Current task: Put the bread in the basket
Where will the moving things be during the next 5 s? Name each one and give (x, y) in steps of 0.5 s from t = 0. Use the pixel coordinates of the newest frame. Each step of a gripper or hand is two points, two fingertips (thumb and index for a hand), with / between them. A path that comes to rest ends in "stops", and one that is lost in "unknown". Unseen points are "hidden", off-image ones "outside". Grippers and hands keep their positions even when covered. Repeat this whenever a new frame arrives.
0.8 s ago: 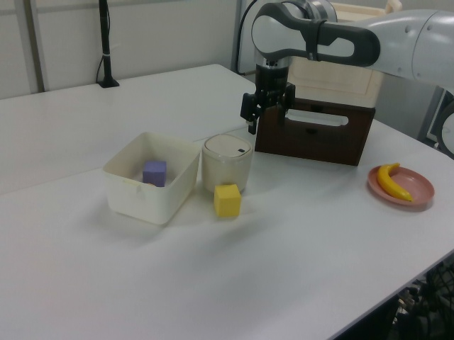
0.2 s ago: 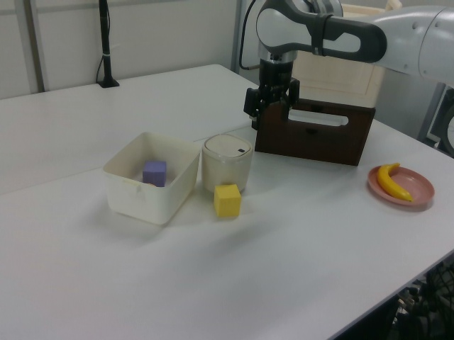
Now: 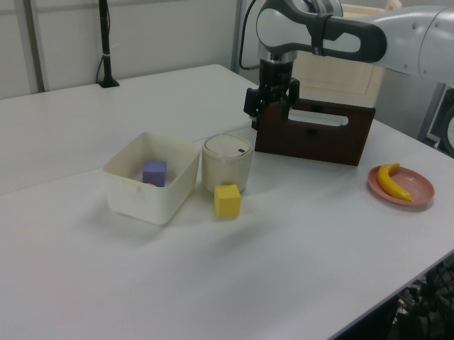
human hand with ring: outside (280, 285)/(292, 271) (313, 216)/(315, 207) outside outside outside outside outside outside outside outside
gripper: (283, 120)/(256, 128) (283, 120)/(256, 128) (283, 122)/(256, 130) (282, 122)/(256, 131) (282, 123)/(256, 131) (282, 123)/(255, 132) (282, 124)/(255, 133) (282, 128)/(256, 137) (274, 143)/(249, 155) (263, 158)/(240, 171) (242, 189)/(218, 204)

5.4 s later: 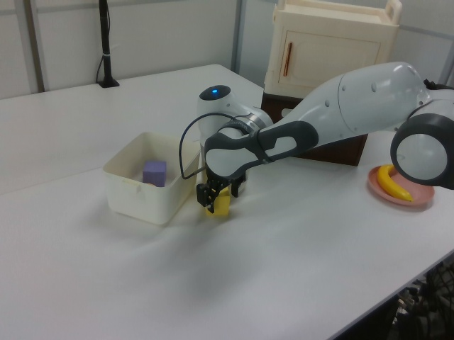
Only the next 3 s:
yellow cube: (219, 200) (212, 193) stops
gripper: (234, 196)/(211, 210) (228, 198)/(223, 202) (228, 183)/(228, 183) (236, 170)/(222, 179) (219, 129)/(192, 138) (190, 150)/(163, 160) (190, 142)/(162, 151)

